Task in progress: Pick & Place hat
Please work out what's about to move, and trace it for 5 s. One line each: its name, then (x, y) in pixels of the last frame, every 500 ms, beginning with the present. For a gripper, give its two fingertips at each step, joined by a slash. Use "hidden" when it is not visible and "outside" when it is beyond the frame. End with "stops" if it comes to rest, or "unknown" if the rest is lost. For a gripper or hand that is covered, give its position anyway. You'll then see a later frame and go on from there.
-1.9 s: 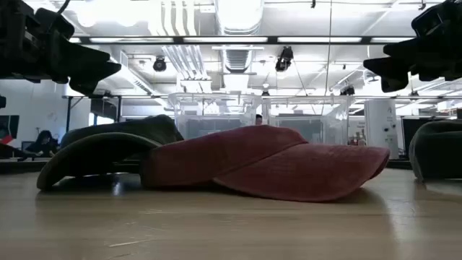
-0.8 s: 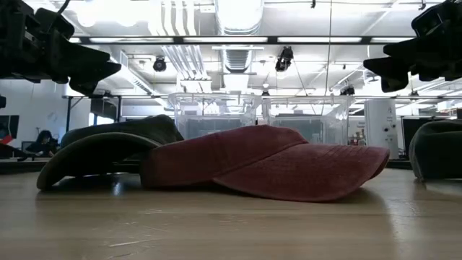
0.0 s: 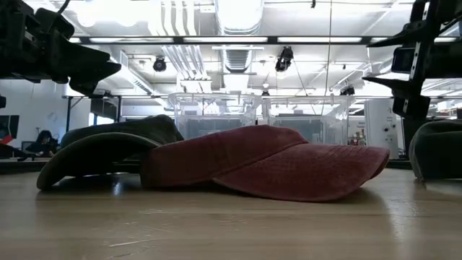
dark green visor hat: (438, 150) (438, 150) (438, 150) (438, 150) (438, 150) (438, 150) (435, 151) (430, 154) (412, 130) (375, 98) (329, 101)
robot's right gripper: (366, 50)/(362, 78) (380, 22)/(375, 55) (427, 39)/(426, 70) outside outside outside outside outside outside outside (342, 14)/(342, 14)

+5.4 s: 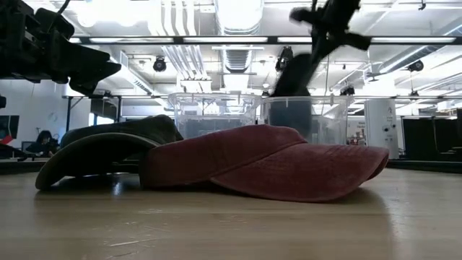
dark green visor hat: (292, 103) (300, 126) (289, 130) stops
dark green visor hat: (110, 150) (110, 150) (110, 150) (110, 150) (110, 150) (110, 150) (116, 149) (113, 146) (117, 143) (121, 140) (126, 137)
red visor hat: (264, 164) (264, 164) (264, 164) (264, 164) (264, 164) (263, 163) (253, 161) (249, 160) stops
robot's left gripper: (117, 71)/(109, 64) (117, 71)/(109, 63) (117, 71)/(109, 64) (117, 71)/(109, 64) (114, 70)/(110, 49) (112, 79)/(109, 57) (112, 90)/(110, 69) (110, 113)/(111, 94) (104, 142)/(109, 125) (107, 146)/(114, 129) (115, 143)/(121, 126)
robot's right gripper: (312, 70)/(312, 70) (298, 99)/(304, 99) (275, 78)/(290, 80) outside/(301, 23) (137, 13)/(172, 59) (88, 102)/(115, 145) (128, 110)/(144, 139) (148, 125)/(152, 131) (134, 92)/(135, 92) (136, 95)/(150, 113) (135, 97)/(149, 116)

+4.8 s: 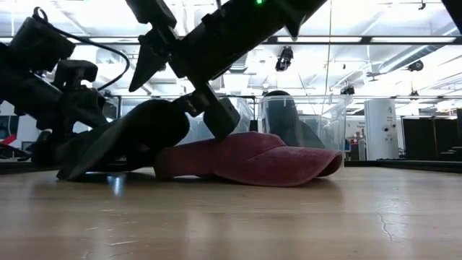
dark green visor hat: (123, 140) (130, 131) (184, 58) (265, 21) (318, 92) (323, 102) (327, 110) stops
robot's left gripper: (112, 144)/(119, 126) (125, 117)/(128, 97) outside outside outside (146, 11)/outside (151, 20)/outside (152, 22)/outside (159, 9)/outside (170, 84)/(172, 63) (185, 141)/(193, 129)
robot's right gripper: (134, 91)/(150, 114) (144, 105)/(145, 106) outside outside (323, 62)/(323, 62) (314, 106)/(314, 106) (322, 85)/(324, 86) (314, 53)/(326, 59) (363, 20)/(381, 32) (340, 96)/(364, 114) (321, 145)/(346, 165)

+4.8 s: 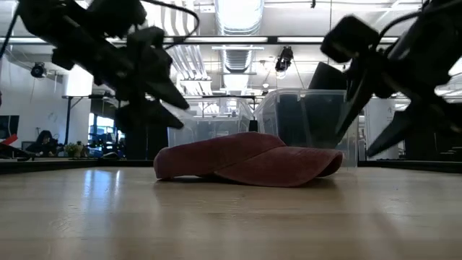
red visor hat: (248, 160) (243, 159) (245, 148) (235, 100) (222, 108) (209, 117) (205, 124) (207, 129) (209, 134) stops
robot's left gripper: (181, 117)/(187, 102) (192, 163)/(202, 151) (219, 142)/(227, 127) (194, 42)/(198, 15) outside outside outside outside outside outside (126, 55)/(117, 35)
robot's right gripper: (338, 136)/(365, 154) (306, 142)/(326, 161) (292, 131)/(303, 142) (299, 47)/(299, 47) outside (233, 59)/(233, 59) (210, 89)/(217, 94) (238, 43)/(247, 52) outside/(322, 6) outside/(341, 2) (366, 35)/(354, 54)

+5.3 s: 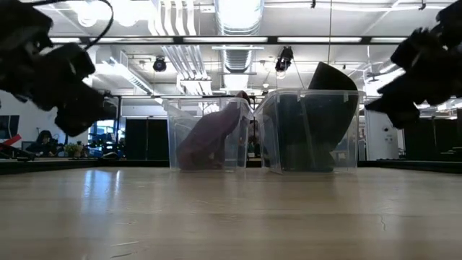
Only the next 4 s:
robot's left gripper: (115, 105)/(109, 91) (103, 79)/(91, 59) (114, 69)/(103, 60) stops
robot's right gripper: (375, 90)/(365, 104) (380, 108)/(370, 119) (380, 108)/(370, 119) (380, 108)/(370, 119) (381, 107)/(371, 119) (381, 47)/(366, 62) (382, 57)/(367, 67) (381, 61)/(366, 72) (381, 61)/(366, 72)

